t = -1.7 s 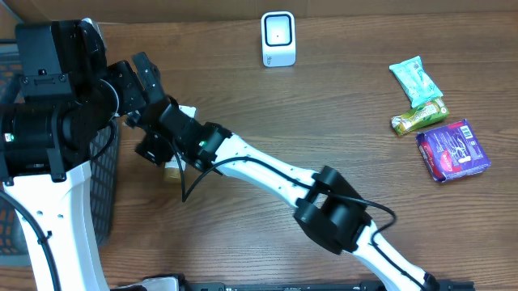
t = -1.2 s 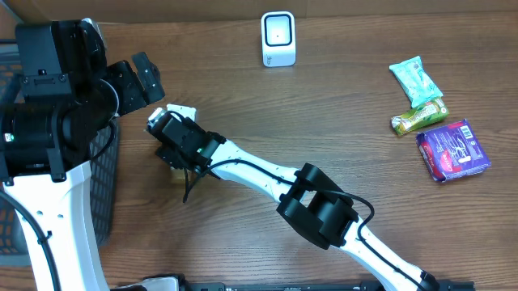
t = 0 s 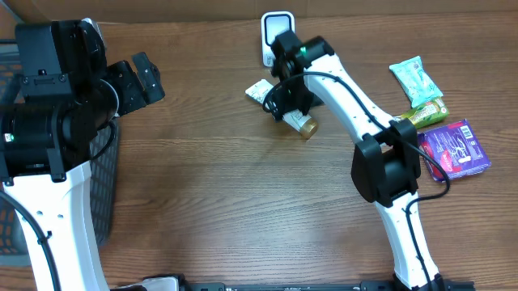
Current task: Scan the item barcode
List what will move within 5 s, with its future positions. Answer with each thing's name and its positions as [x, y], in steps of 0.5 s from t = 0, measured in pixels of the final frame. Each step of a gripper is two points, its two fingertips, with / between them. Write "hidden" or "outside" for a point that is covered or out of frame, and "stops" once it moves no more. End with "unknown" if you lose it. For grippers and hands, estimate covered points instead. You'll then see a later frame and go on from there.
white tube with gold cap: [280, 107] [280, 107] [280, 107] [278, 110] [272, 118] [265, 123] [264, 133] [262, 158] [262, 159] [262, 159] [265, 152]
right gripper: [281, 116]/[291, 104] [277, 100]/[302, 96] [287, 102]/[303, 100] [283, 106]/[297, 107] [271, 112]/[286, 115] [256, 109]/[274, 112] [255, 117]/[273, 121] [264, 132]/[282, 135] [280, 113]/[309, 116] [279, 158]/[294, 147] [289, 162]/[291, 145]

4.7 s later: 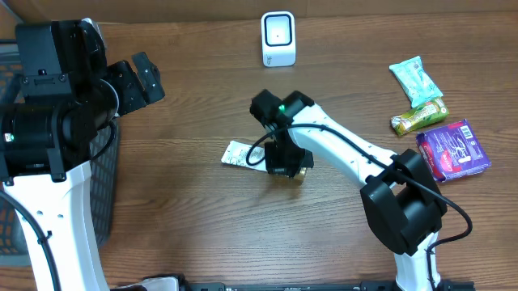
white tube with gold cap: [262, 159] [266, 149] [265, 139] [264, 137] [264, 137] [263, 137] [274, 137] [286, 137] [294, 137] [287, 119] [283, 94]
right gripper: [282, 175]/[289, 158] [293, 155]/[291, 138] [293, 133]/[290, 114] [274, 139]/[269, 118] [268, 148]/[260, 130] [265, 155]/[254, 142] [276, 149]/[273, 134] [286, 143]/[291, 127] [294, 138]/[305, 120] [285, 122]/[295, 104] [279, 99]/[288, 81]

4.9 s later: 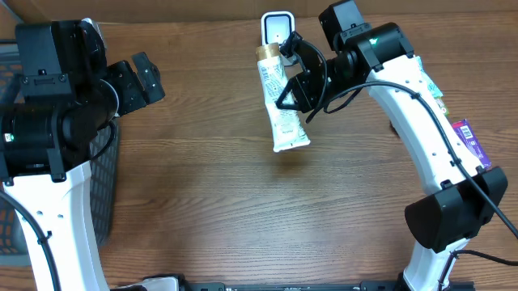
white tube with gold cap: [282, 101] [291, 67] hidden [301, 8] [300, 14] [297, 25] [294, 41] [343, 59] [428, 89] [441, 118] [439, 124]
purple package: [453, 150] [453, 150] [453, 150] [453, 150] [453, 150] [453, 150] [453, 150] [453, 150] [454, 151] [456, 154] [460, 160]
right gripper: [278, 106]/[286, 87] [287, 74]/[296, 55] [299, 27]/[306, 16] [299, 16]/[305, 5] [300, 21]/[305, 9] [298, 33]/[304, 21] [289, 54]/[300, 39] [334, 66]/[350, 60] [424, 85]/[434, 86] [438, 103]/[445, 102] [421, 71]/[452, 99]

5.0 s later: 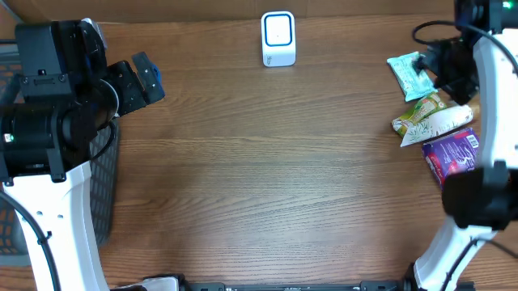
left gripper: [152, 68]/[158, 79] [152, 68]/[158, 79] [152, 68]/[158, 79] [152, 68]/[158, 79] [152, 68]/[158, 79] [152, 68]/[158, 79] [152, 68]/[158, 79] [152, 68]/[158, 79] [153, 70]/[160, 85] [142, 91]/[170, 101] [121, 123]/[184, 121]
right gripper: [421, 71]/[452, 99] [357, 92]/[375, 118] [350, 93]/[357, 127] [379, 96]/[409, 112] [404, 123]/[466, 112] [381, 157]/[434, 145] [373, 167]/[422, 155] stops

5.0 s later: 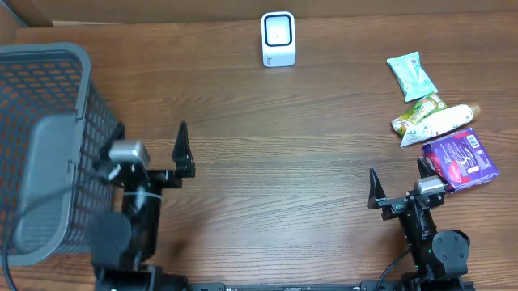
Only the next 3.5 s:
left gripper: [121, 123]/[184, 121] [143, 154]/[202, 158] [160, 164]/[212, 174] stops

